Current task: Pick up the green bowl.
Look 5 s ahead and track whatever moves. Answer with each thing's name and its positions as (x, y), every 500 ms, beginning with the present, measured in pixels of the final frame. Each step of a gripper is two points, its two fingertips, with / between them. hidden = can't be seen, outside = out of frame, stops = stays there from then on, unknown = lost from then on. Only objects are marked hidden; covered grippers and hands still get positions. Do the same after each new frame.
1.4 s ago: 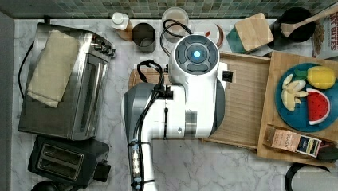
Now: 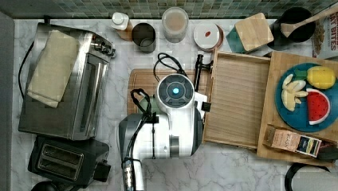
green bowl: (150, 108) hidden hidden hidden (150, 108) (150, 108) (150, 108) (150, 108) (150, 108) (149, 106) (148, 102)
gripper: (173, 109)/(170, 105) (163, 113)/(156, 102) (155, 124)/(141, 103) (152, 127)/(143, 106) (157, 126)/(148, 105) (162, 128)/(152, 109) (162, 128)/(152, 109) (163, 129)/(154, 110) (163, 129)/(153, 111) (161, 125)/(155, 113) (157, 116)/(155, 113)

